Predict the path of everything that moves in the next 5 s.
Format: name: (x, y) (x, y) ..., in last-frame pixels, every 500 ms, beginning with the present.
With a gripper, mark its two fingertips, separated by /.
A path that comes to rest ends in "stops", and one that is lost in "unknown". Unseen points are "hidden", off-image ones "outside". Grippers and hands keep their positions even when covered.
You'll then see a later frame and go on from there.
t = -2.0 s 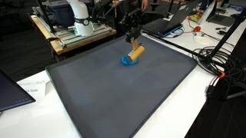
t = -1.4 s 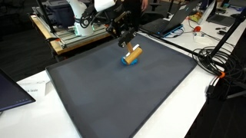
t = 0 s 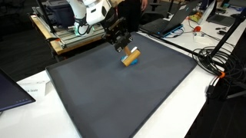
wooden roller: (130, 56) (128, 55) (126, 53) (124, 53) (120, 53) (117, 54) (115, 54) (117, 54) (123, 51) (118, 47) (118, 40)
gripper: (119, 47)/(125, 41) (116, 47)/(122, 41) (110, 46)/(116, 40) (108, 47)/(114, 41) (103, 48)/(109, 42) (101, 47)/(106, 42) (98, 47)/(103, 42) (102, 44)/(108, 39) (110, 39)/(117, 35) (108, 33)/(115, 30) (110, 15)/(116, 12)

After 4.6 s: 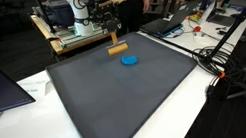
wooden roller: (117, 46) (119, 38) (120, 31) (120, 36) (126, 42) (127, 50) (127, 55) stops
gripper: (107, 30)/(115, 27) (111, 13)/(117, 10) (114, 15)/(119, 11) (116, 17)/(121, 15) (124, 27)/(128, 24) (126, 36)/(129, 33) (126, 42)/(130, 39) stops

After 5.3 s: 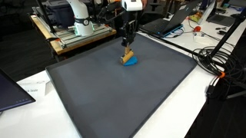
wooden roller: (127, 56) (127, 56) (128, 56) (128, 56) (128, 56) (129, 56) (130, 57) (130, 57) (131, 57) stops
gripper: (126, 43)/(130, 40) (127, 43)/(130, 40) (127, 43)/(130, 40) (127, 44)/(131, 40) (127, 44)/(131, 40) (128, 44)/(131, 41) (129, 44)/(132, 41) (129, 45)/(133, 41) (130, 45)/(133, 41) stops

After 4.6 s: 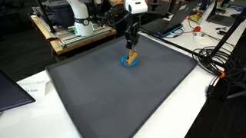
wooden roller: (131, 58) (132, 58) (133, 58) (134, 58) (135, 59) (136, 59) (137, 60) (138, 60) (139, 60) (141, 61) (148, 62)
gripper: (131, 45)/(134, 41) (131, 45)/(135, 42) (132, 45)/(135, 42) (134, 46)/(137, 42) (135, 46)/(138, 43) (137, 47)/(139, 43) (138, 47)/(140, 43) (140, 48)/(142, 44) (141, 48)/(143, 44) (143, 49)/(145, 45) (149, 50)/(150, 45)

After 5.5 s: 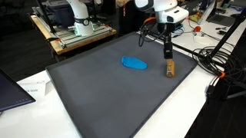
wooden roller: (170, 68) (169, 66) (168, 63) (161, 49) (148, 42) (143, 43) (142, 46) (138, 51) (133, 55) (128, 56) (126, 54)
gripper: (168, 55)/(168, 50) (170, 55)/(170, 51) (165, 49)/(167, 44) (156, 33)/(159, 28) (140, 26)/(145, 21) (132, 27)/(138, 22) (133, 29)/(139, 24) (129, 36)/(138, 33) (128, 37)/(137, 36) (124, 39)/(133, 39) (118, 39)/(126, 40)

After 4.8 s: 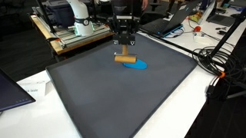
wooden roller: (125, 56) (127, 49) (129, 43) (134, 40) (141, 39) (145, 40) (148, 40) (147, 39) (147, 36) (148, 40) (150, 44)
gripper: (120, 40)/(129, 41) (118, 34)/(127, 34) (123, 24)/(132, 23) (128, 19)/(137, 18) (137, 18)/(144, 17) (142, 20)/(147, 19) (147, 22)/(149, 21) (148, 22)/(148, 20) (152, 18)/(149, 17) (159, 21)/(154, 20) (162, 28)/(156, 26)

